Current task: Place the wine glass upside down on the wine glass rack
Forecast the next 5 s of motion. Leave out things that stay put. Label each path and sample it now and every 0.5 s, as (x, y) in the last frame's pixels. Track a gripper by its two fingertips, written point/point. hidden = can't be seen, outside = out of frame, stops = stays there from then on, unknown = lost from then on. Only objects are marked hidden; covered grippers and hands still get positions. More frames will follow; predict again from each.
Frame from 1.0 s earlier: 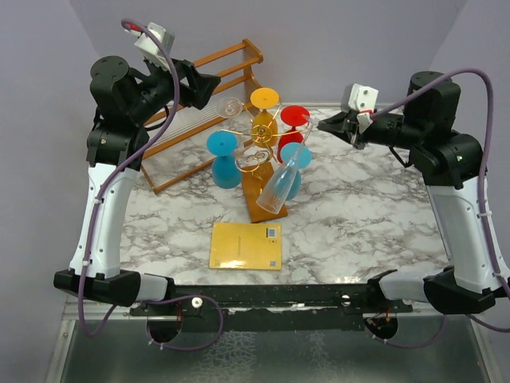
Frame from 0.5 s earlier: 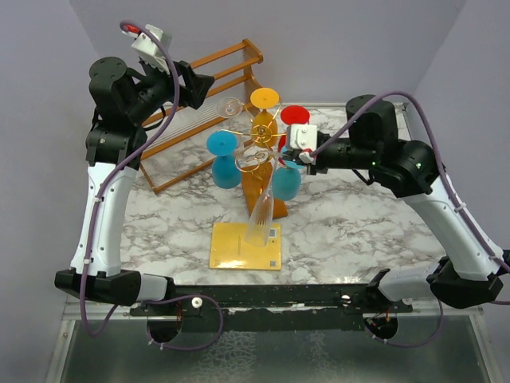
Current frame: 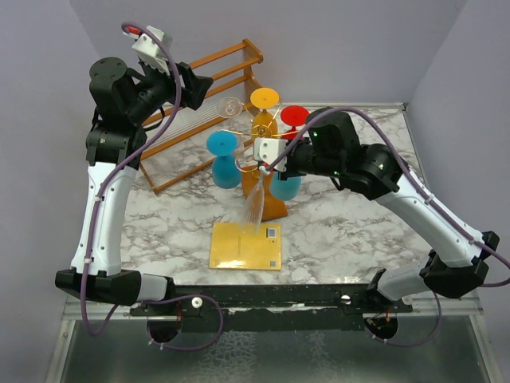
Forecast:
clear wine glass: (255, 198) (247, 193) (243, 196) (239, 198) (236, 202) (242, 198) (253, 177) stops
robot's left gripper: (186, 66)/(211, 78) (186, 66)/(211, 78) (186, 66)/(211, 78) (184, 65)/(210, 78) (184, 67)/(210, 79) (185, 67)/(211, 79) (185, 67)/(211, 79) (185, 67)/(211, 80) (184, 67)/(210, 81) (171, 73)/(200, 88) (145, 89)/(181, 99)
robot's right gripper: (271, 156)/(271, 154) (261, 152)/(261, 150) (252, 156)/(252, 154) (247, 155)/(247, 153) (248, 159)/(248, 158) (258, 164)/(258, 162) (261, 168)/(260, 160) (262, 173)/(262, 156) (264, 175)/(263, 145) (325, 129)/(343, 101) (367, 113)/(404, 98)

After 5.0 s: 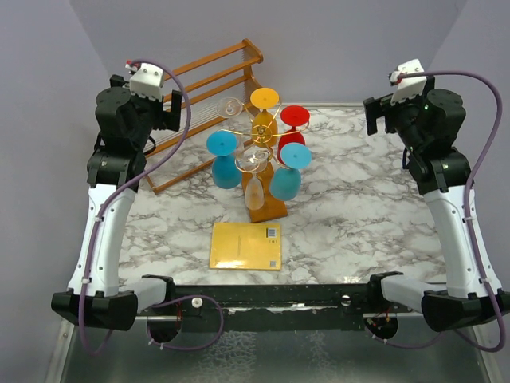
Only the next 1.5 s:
robot's left gripper: (140, 94)/(177, 103) (126, 115)/(164, 118) (122, 137)/(161, 139) (117, 139)/(156, 140)
robot's right gripper: (368, 108)/(406, 94) (387, 104)/(428, 97) (398, 124)/(444, 117) (387, 142)/(427, 133)

